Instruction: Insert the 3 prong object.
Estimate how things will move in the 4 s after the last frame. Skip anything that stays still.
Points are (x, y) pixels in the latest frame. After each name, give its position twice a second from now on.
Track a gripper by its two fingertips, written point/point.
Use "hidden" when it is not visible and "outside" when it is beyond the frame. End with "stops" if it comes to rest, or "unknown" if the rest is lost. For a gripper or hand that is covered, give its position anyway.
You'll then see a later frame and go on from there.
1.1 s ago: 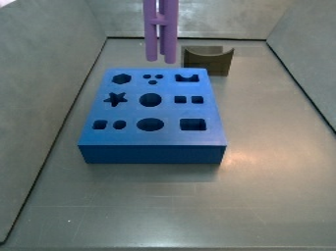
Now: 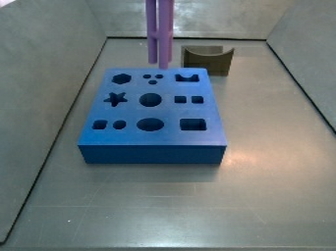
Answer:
purple three-prong peg: (160, 25) (161, 34) (158, 31) (156, 34) (154, 36) (153, 38) (150, 37) (153, 46) (154, 55)
robot gripper: outside (144, 3)/(170, 14) (143, 8)/(165, 18) (141, 12)/(164, 22) (139, 15)/(163, 25) (136, 17)/(161, 27) (134, 18)/(159, 28) (138, 32)/(162, 42) (140, 45)/(163, 56)

